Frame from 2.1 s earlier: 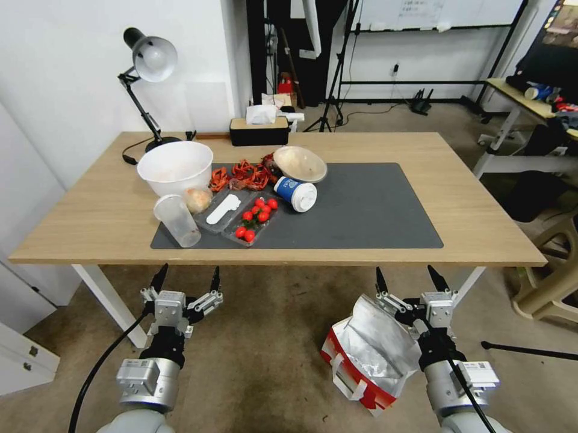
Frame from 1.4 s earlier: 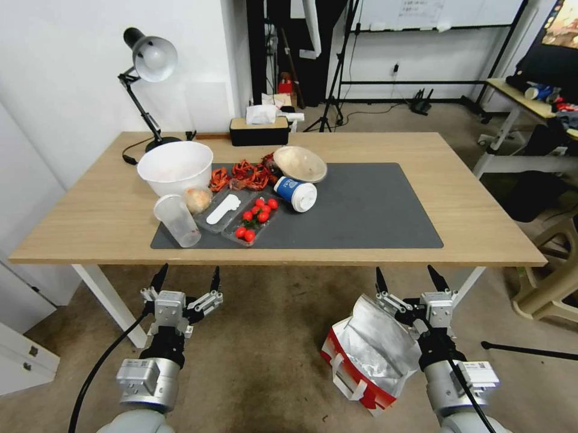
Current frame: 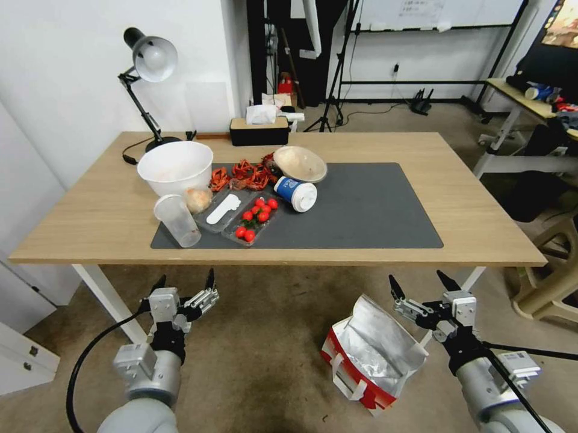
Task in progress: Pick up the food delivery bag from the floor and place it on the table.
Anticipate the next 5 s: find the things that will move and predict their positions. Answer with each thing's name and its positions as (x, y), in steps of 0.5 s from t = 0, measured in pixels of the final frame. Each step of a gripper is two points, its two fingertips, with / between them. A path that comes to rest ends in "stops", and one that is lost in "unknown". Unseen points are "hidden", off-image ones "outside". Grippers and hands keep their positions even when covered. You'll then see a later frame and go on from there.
red and white insulated delivery bag: (372, 354) (372, 354) (373, 353) (374, 351) (376, 349) (376, 346) (378, 344) (379, 342) (380, 339) (381, 337) (383, 335)
robot's left gripper: (167, 275)/(213, 269) (161, 275)/(207, 267) (161, 278)/(206, 269) (162, 278)/(207, 269) (161, 277)/(206, 268) (161, 278)/(206, 269) (162, 279)/(206, 271) (161, 280)/(205, 271) stops

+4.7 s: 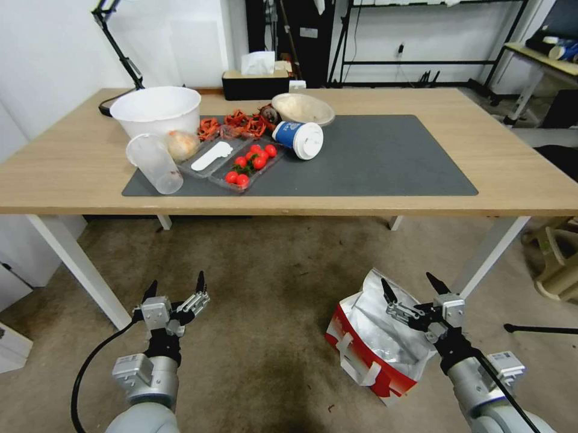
red and white insulated delivery bag: (382, 336) (383, 334) (384, 332) (387, 329) (389, 326) (392, 323) (394, 321) (396, 318) (399, 314) stops

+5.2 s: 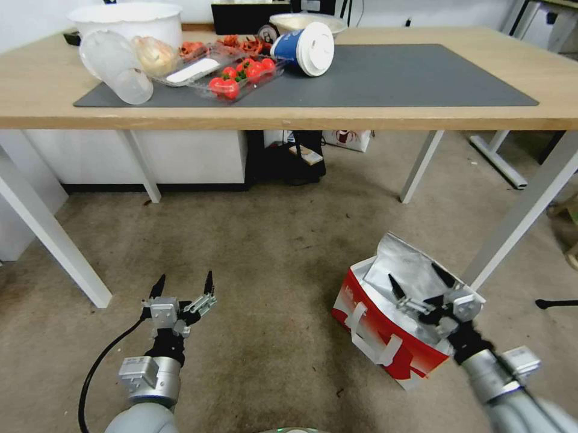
red and white insulated delivery bag: (401, 311) (401, 311) (401, 311) (401, 311) (401, 311) (401, 311) (400, 311) (401, 312) (399, 313) (388, 316) (356, 310)
robot's left gripper: (167, 274)/(212, 271) (168, 271)/(213, 268) (166, 272)/(212, 268) (162, 273)/(208, 268) (160, 274)/(206, 268) (159, 275)/(205, 269) (158, 275)/(203, 269) (157, 274)/(203, 268) (156, 272)/(201, 265) (152, 269)/(197, 261) (151, 268)/(196, 260)
robot's right gripper: (433, 263)/(391, 274) (472, 230)/(444, 256) (489, 261)/(470, 288) (470, 266)/(453, 293) (460, 272)/(444, 296) (454, 285)/(445, 298) (449, 289)/(448, 289) (444, 286)/(444, 286) (437, 271)/(437, 271) (411, 246)/(411, 246) (387, 226)/(387, 226)

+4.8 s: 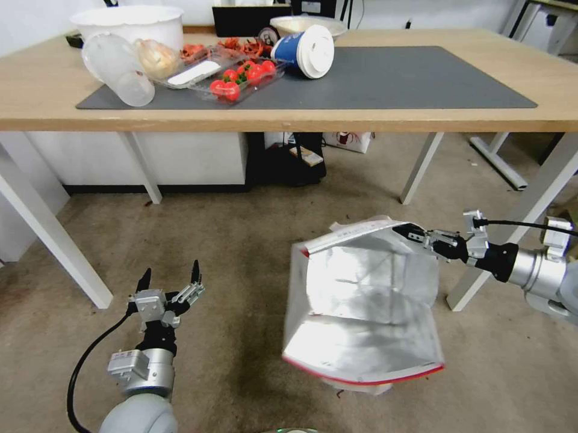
red and white insulated delivery bag: (363, 303) (345, 321) (329, 335) (320, 345) (315, 353) (316, 356) (318, 358) (316, 362) stops
robot's left gripper: (152, 269)/(197, 261) (148, 269)/(194, 260) (145, 268)/(191, 258) (146, 269)/(191, 258) (142, 269)/(188, 259) stops
robot's right gripper: (396, 230)/(396, 230) (372, 228)/(372, 228) (357, 237)/(357, 237) (343, 251)/(343, 251) (337, 260)/(337, 260) (338, 264)/(338, 264) (339, 269)/(339, 269) (338, 274)/(338, 274) (338, 276)/(338, 276) stops

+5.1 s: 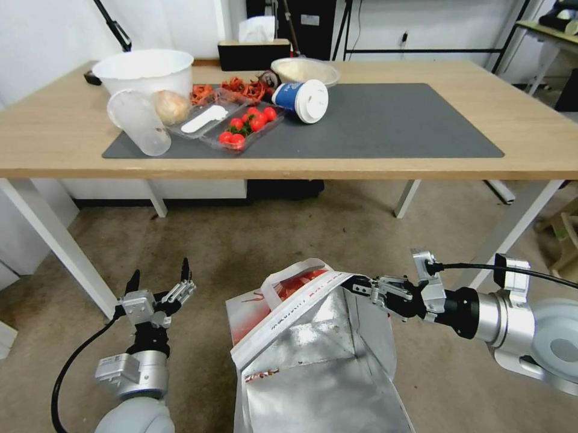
red and white insulated delivery bag: (315, 366) (315, 366) (315, 367) (314, 369) (313, 371) (312, 373) (312, 375) stops
robot's right gripper: (336, 280)/(336, 280) (337, 281)/(337, 281) (337, 281)/(337, 281) (335, 286)/(335, 286) (334, 288)/(334, 289) (333, 291)/(333, 291) (334, 294)/(334, 294) (334, 295)/(334, 295) stops

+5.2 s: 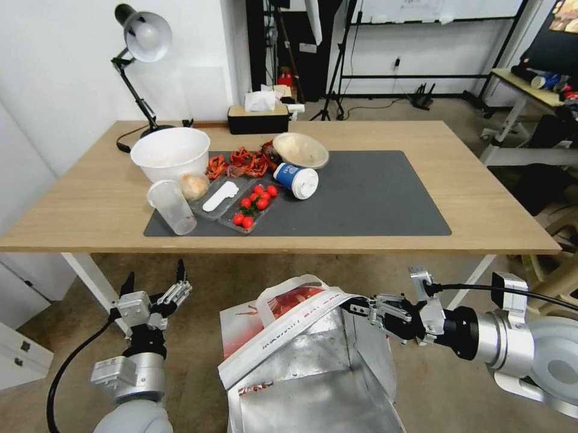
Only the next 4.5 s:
red and white insulated delivery bag: (310, 379) (311, 380) (311, 380) (312, 380) (313, 378) (315, 372) (314, 365) (323, 329) (348, 259) (377, 194)
robot's left gripper: (135, 272)/(182, 259) (136, 272)/(182, 260) (135, 273)/(181, 260) (134, 272)/(180, 259) (132, 272)/(179, 258) (125, 270)/(172, 256) (120, 268)/(168, 254) (119, 267)/(167, 252) (119, 267)/(167, 252) (130, 265)/(177, 252)
robot's right gripper: (333, 300)/(333, 300) (334, 299)/(334, 299) (334, 300)/(334, 300) (334, 301)/(334, 301) (338, 298)/(338, 298) (339, 284)/(339, 284) (334, 280)/(334, 280) (336, 252)/(336, 252) (390, 154)/(390, 154) (439, 111)/(439, 111)

